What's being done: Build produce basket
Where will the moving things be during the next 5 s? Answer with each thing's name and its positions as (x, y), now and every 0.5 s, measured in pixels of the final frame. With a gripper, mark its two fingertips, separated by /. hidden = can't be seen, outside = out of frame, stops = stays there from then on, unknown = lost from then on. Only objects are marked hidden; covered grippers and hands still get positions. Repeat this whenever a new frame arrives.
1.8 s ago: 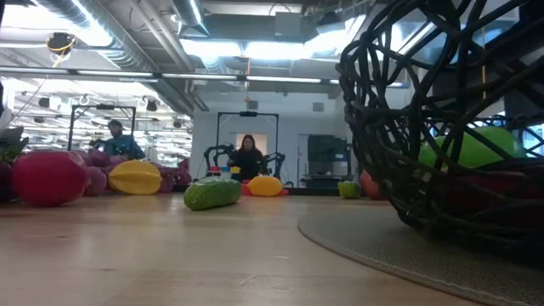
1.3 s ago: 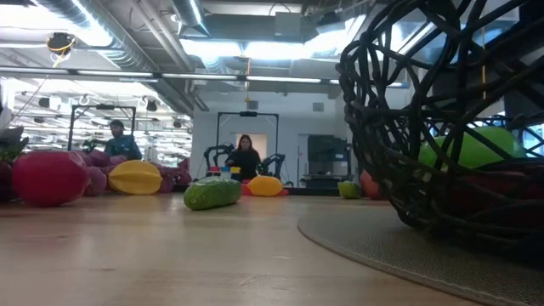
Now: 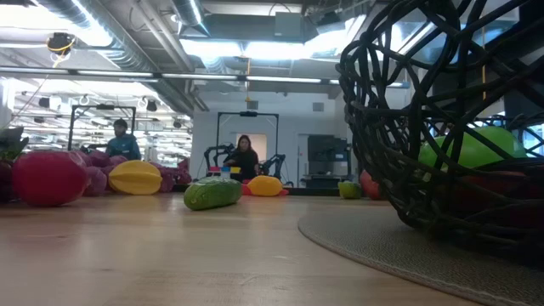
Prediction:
light green pear: hidden hidden hidden hidden hidden hidden hidden hidden (0, 51) (119, 29) (298, 0)

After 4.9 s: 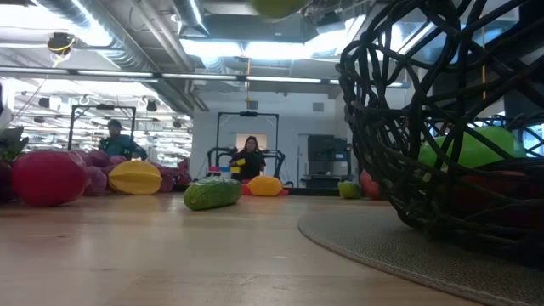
light green pear: (277, 0) (379, 1) (427, 37) (439, 79) (477, 62) (505, 80) (513, 106) (512, 123) (527, 136) (541, 133) (541, 133)
robot's left gripper: outside outside outside outside outside outside (496, 5)/(496, 5) (476, 38)/(476, 38) (474, 42)/(482, 30) (475, 10)/outside outside

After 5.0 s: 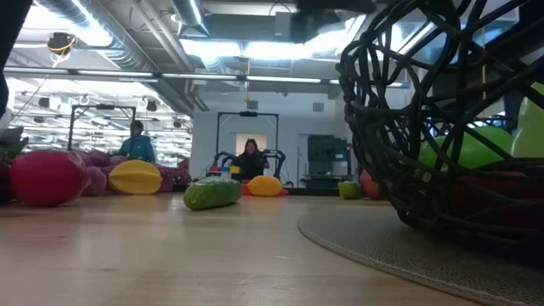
robot's left gripper: outside (247, 27)/(254, 20) (145, 26)/(154, 23) outside outside (65, 36)/(78, 35) (98, 51)/(103, 48) (86, 38)/(90, 32) (85, 36)/(88, 31) stops
robot's right gripper: outside outside outside outside outside outside outside (367, 2)/(365, 17) outside outside outside

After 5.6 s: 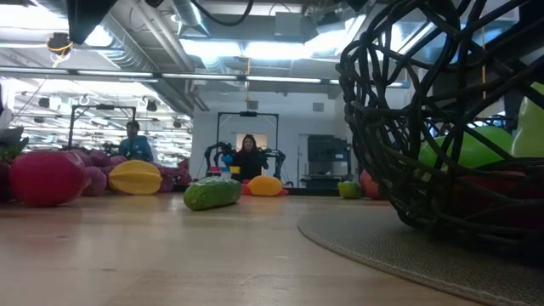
red pomegranate: (49, 178) (49, 178) (49, 178) (49, 178) (49, 178) (47, 178) (47, 178) (47, 178) (97, 130) (182, 49) (252, 0)
robot's left gripper: (80, 38)/(86, 27) (92, 51)/(105, 28) (77, 96)/(83, 89) (66, 137)/(69, 137) (48, 170)/(46, 173) (58, 177)/(58, 182) (65, 179)/(71, 182) (64, 180)/(70, 181) (87, 161)/(95, 155) (200, 56)/(215, 24) outside

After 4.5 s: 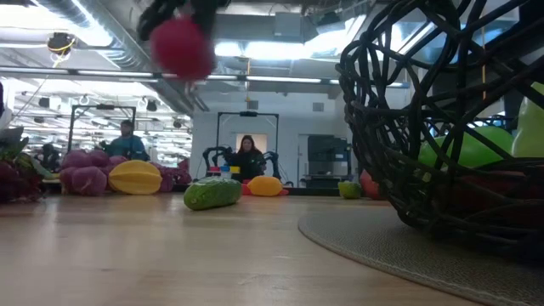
red pomegranate: (182, 49) (252, 0) hidden hidden hidden hidden hidden hidden hidden hidden hidden
robot's left gripper: (200, 56)/(215, 24) outside outside outside outside outside outside outside outside outside outside

